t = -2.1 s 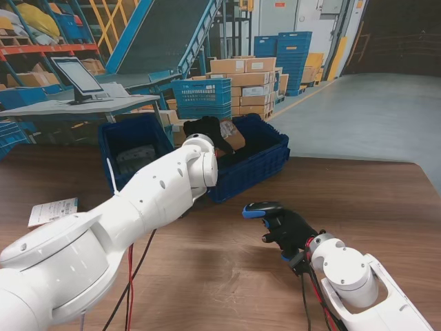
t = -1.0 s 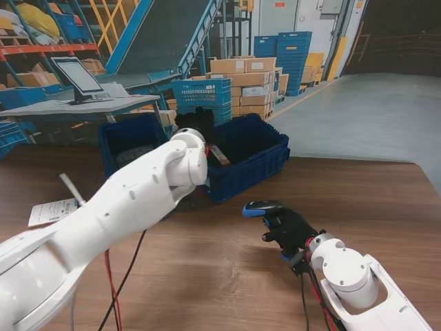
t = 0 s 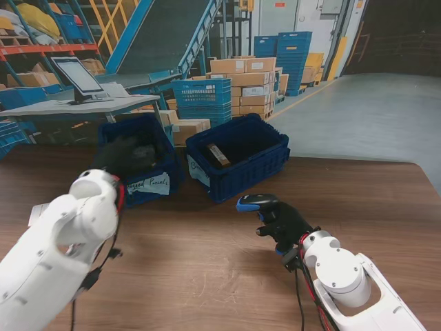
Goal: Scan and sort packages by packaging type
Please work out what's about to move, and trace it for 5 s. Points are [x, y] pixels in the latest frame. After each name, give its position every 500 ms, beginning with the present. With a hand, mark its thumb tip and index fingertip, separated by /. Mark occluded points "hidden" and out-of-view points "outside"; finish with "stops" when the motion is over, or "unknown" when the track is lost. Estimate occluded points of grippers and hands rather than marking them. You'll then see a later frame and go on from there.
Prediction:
black and blue barcode scanner: [264, 217] [260, 213] [253, 210] [248, 208] [246, 208] [245, 208] [241, 210] stops
left robot hand: [152, 163]/[134, 138] [124, 191]/[99, 161] [105, 213]/[88, 184] [90, 226]/[81, 197] [87, 227]/[80, 198] [84, 225]/[80, 197] [80, 223]/[76, 196] [78, 222]/[73, 193] [73, 225]/[67, 197] [75, 223]/[68, 197] [77, 227]/[70, 197]
right robot hand: [257, 232]/[260, 214] [254, 229]/[256, 211] [247, 225]/[250, 209] [242, 223]/[245, 207] [240, 223]/[244, 206] [240, 224]/[243, 207] [236, 225]/[239, 209] stops

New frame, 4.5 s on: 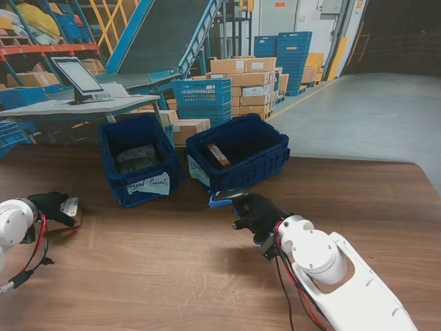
cardboard box with white label: [56, 216] [60, 217] [64, 219] [67, 217] [75, 214] [96, 216] [134, 222] [170, 231] [192, 236] [200, 236] [205, 232]
black and blue barcode scanner: [238, 210] [241, 210] [243, 210] [244, 209] [246, 208] [248, 209] [252, 211] [256, 213] [259, 214] stops
left robot hand: [75, 223]/[68, 197] [77, 227]/[70, 197] [79, 231]/[72, 197] [84, 230]/[76, 195] [91, 227]/[82, 189] [111, 230]/[101, 190] [150, 241]/[144, 197] [184, 252]/[184, 206] [203, 257]/[209, 212] [211, 256]/[218, 213] [214, 250]/[223, 212]
right robot hand: [234, 226]/[236, 209] [235, 226]/[238, 209] [237, 226]/[240, 208] [239, 225]/[241, 208] [241, 223]/[244, 207] [244, 224]/[246, 208] [248, 227]/[250, 211] [252, 230]/[254, 213] [254, 231]/[256, 214] stops

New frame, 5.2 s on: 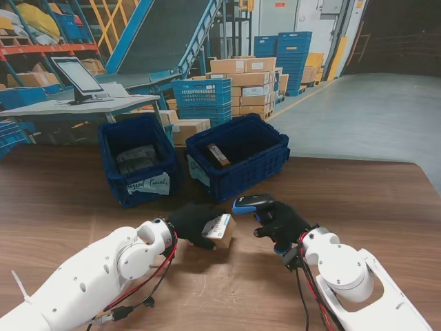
cardboard box with white label: [207, 230] [213, 238] stops
black and blue barcode scanner: [260, 217] [261, 217] [262, 217] [260, 215] [263, 220] [264, 225] [260, 234] [254, 240] [250, 241] stops
left robot hand: [215, 248]/[225, 212] [216, 252]/[229, 214] [215, 241]/[222, 201] [206, 226]/[207, 189] [195, 226]/[193, 188] [194, 225]/[191, 187] [194, 225]/[191, 188] [194, 227]/[192, 190] [193, 229]/[191, 193] stops
right robot hand: [255, 234]/[258, 216] [256, 234]/[258, 216] [258, 233]/[260, 217] [257, 232]/[258, 215] [262, 237]/[262, 220] [265, 243]/[263, 226] [262, 251]/[258, 235] [257, 256]/[252, 240] [253, 256]/[248, 242] stops

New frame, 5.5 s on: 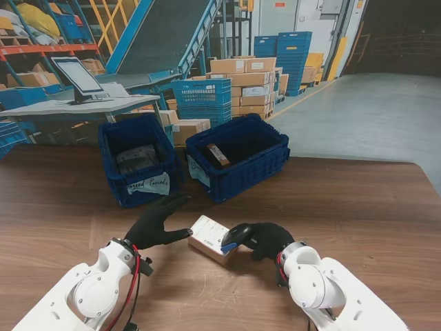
black and blue barcode scanner: [250, 242] [251, 241] [254, 230] [263, 214] [265, 211] [267, 212] [268, 217] [270, 220] [271, 222] stops
left robot hand: [192, 232]/[191, 197] [194, 232]/[192, 197] [200, 236]/[198, 201] [207, 243]/[212, 203] [207, 249]/[217, 212] [209, 252]/[227, 218] [210, 253]/[231, 220] [214, 253]/[234, 220] [215, 254]/[237, 222] [216, 251]/[235, 220] [215, 255]/[231, 218]
right robot hand: [253, 256]/[248, 243] [254, 255]/[249, 242] [256, 246]/[253, 231] [262, 231]/[263, 214] [264, 227]/[265, 210] [266, 229]/[268, 212] [266, 234]/[268, 217] [267, 236]/[269, 219] stops

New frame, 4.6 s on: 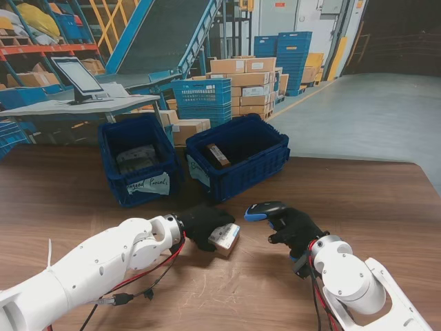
cardboard box with white label: [213, 234] [210, 238] [201, 225] [184, 204] [169, 182] [158, 165] [173, 153] [192, 145] [203, 143] [214, 142] [221, 141]
black and blue barcode scanner: [272, 223] [271, 223] [269, 221] [267, 218] [265, 217] [262, 217] [262, 217] [265, 218] [265, 219] stops
left robot hand: [216, 250]/[234, 219] [214, 256]/[231, 218] [208, 247]/[223, 207] [194, 222]/[203, 179] [182, 198]/[183, 154] [173, 177]/[166, 136] [189, 161]/[177, 123] [208, 153]/[194, 115] [219, 151]/[204, 114] [229, 149]/[214, 113] [237, 148]/[220, 113]
right robot hand: [269, 239]/[271, 222] [269, 239]/[270, 222] [267, 237]/[268, 220] [265, 234]/[266, 217] [262, 233]/[264, 216] [260, 232]/[262, 216] [260, 232]/[262, 216] [262, 234]/[264, 217] [262, 235]/[265, 218] stops

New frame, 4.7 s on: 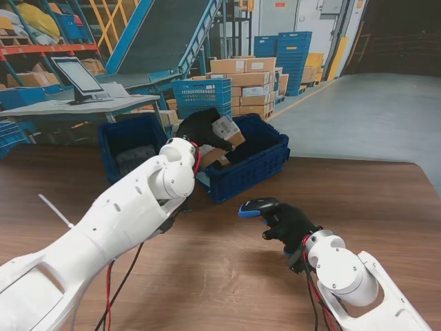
cardboard box with white label: [218, 141] [224, 141] [229, 140] [234, 140] [235, 138] [243, 147] [248, 152] stops
black and blue barcode scanner: [266, 220] [268, 222] [269, 224] [271, 226] [272, 227] [272, 227] [271, 226] [270, 222] [267, 218] [265, 214] [264, 210]
left robot hand: [234, 148]/[218, 112] [239, 147]/[222, 113] [244, 146]/[226, 114] [249, 145]/[229, 114] [247, 144]/[231, 115] [246, 141]/[232, 116] [247, 137]/[233, 110] [244, 137]/[230, 111] [228, 145]/[217, 121] [202, 162]/[191, 141] [189, 171]/[177, 150]
right robot hand: [263, 236]/[266, 219] [265, 238]/[267, 221] [266, 240]/[268, 223] [267, 242]/[270, 224] [268, 243]/[270, 225] [268, 243]/[270, 226] [268, 242]/[270, 225] [267, 238]/[268, 221] [265, 233]/[266, 217] [263, 229]/[265, 212] [262, 226]/[264, 210]

